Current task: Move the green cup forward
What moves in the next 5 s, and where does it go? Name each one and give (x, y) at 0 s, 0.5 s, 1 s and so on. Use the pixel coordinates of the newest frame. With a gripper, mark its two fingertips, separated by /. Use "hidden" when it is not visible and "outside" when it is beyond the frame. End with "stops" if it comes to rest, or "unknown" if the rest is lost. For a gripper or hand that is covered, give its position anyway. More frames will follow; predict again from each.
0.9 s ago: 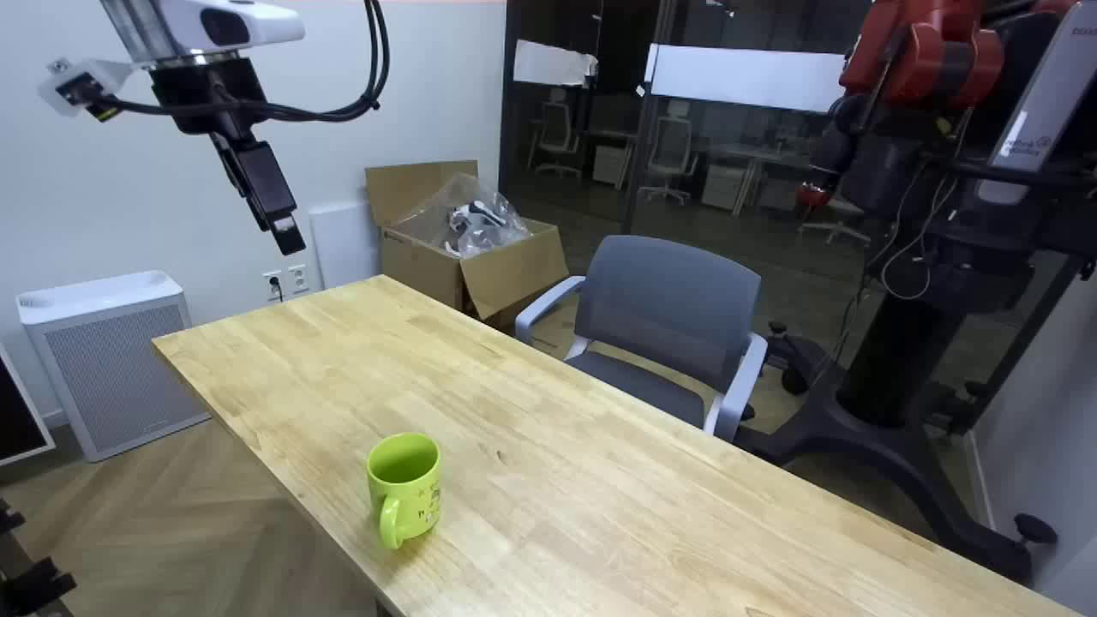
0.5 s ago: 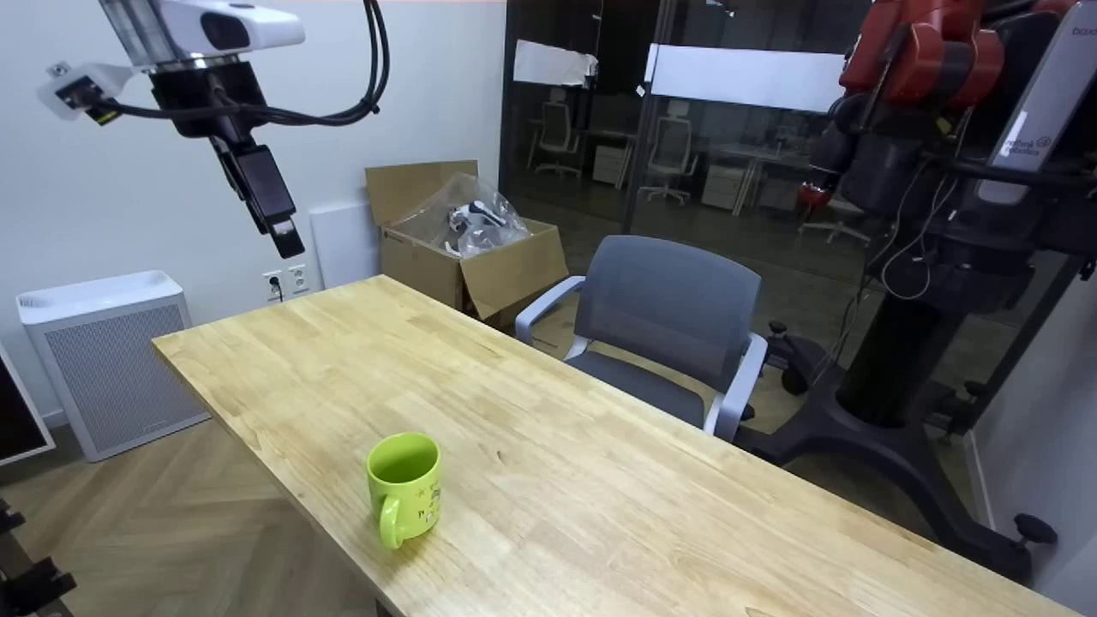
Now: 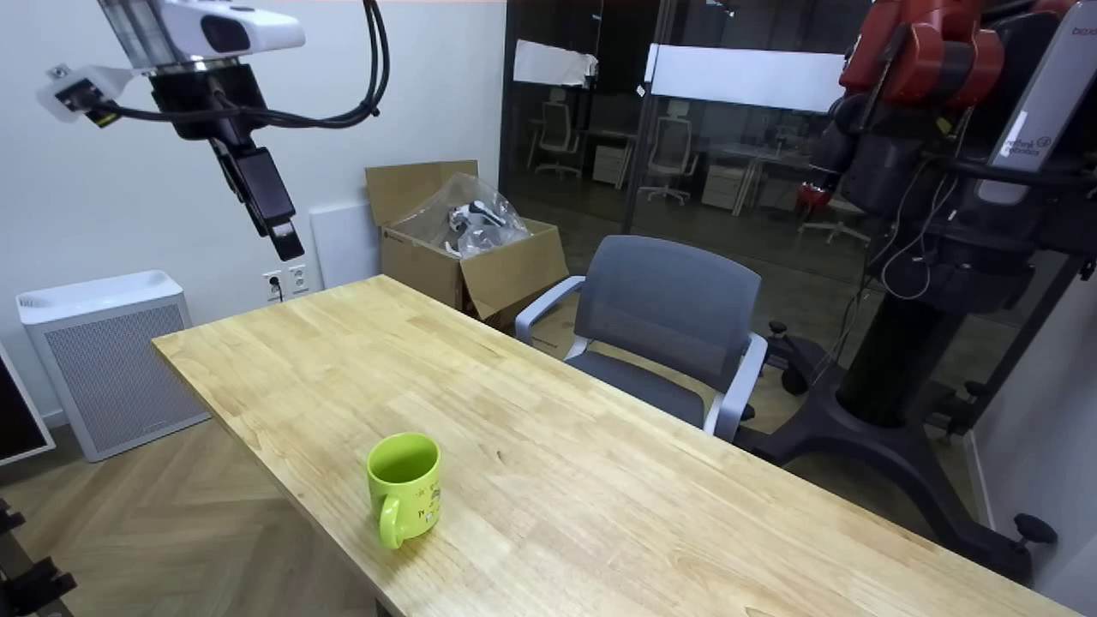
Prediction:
gripper: (293, 252)/(272, 230) (293, 253)/(272, 231) (354, 303)/(334, 268) (349, 303)/(329, 268) (388, 329)/(367, 290) (410, 423)/(368, 378) (411, 434)/(369, 388) (436, 488)/(390, 438) (453, 505)/(404, 458) (480, 503)/(431, 463) (469, 489)/(420, 455)

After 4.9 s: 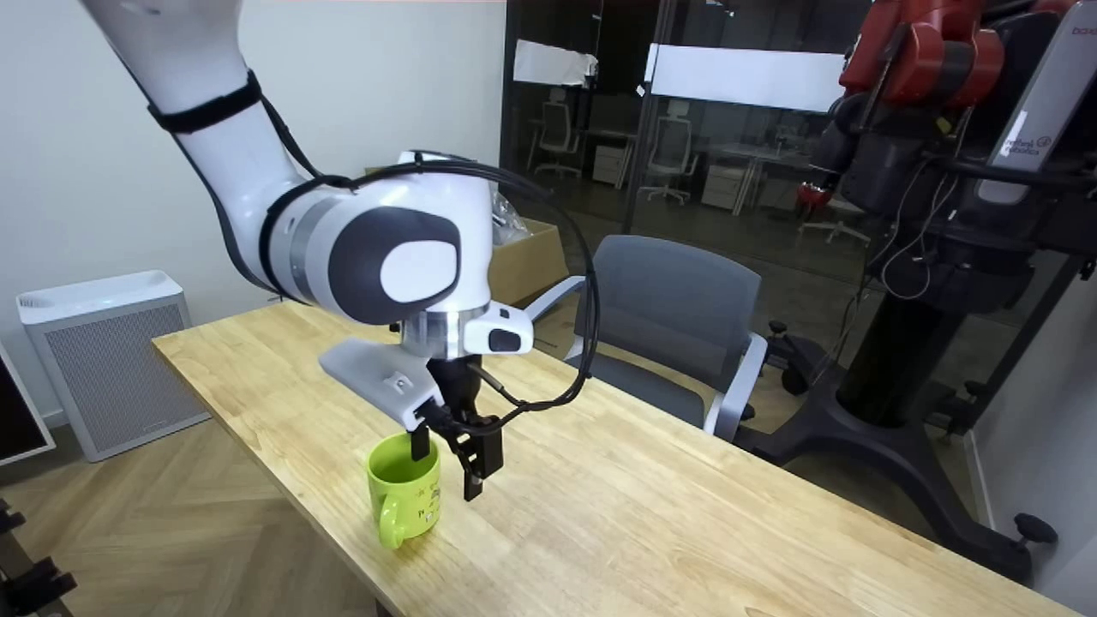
green cup: (405, 488) (405, 488) (405, 488) (403, 486) (409, 482) (429, 477) (494, 466) (525, 448) (525, 430) stops
gripper: (473, 493)/(425, 458) (462, 491)/(414, 456) (450, 502)/(422, 480) (432, 495)/(426, 491) (431, 494)/(425, 491) (451, 490)/(447, 485) (539, 483)/(536, 478) (540, 467)/(537, 462) (542, 443)/(539, 439) (546, 437)/(543, 432) (555, 436)/(543, 418)

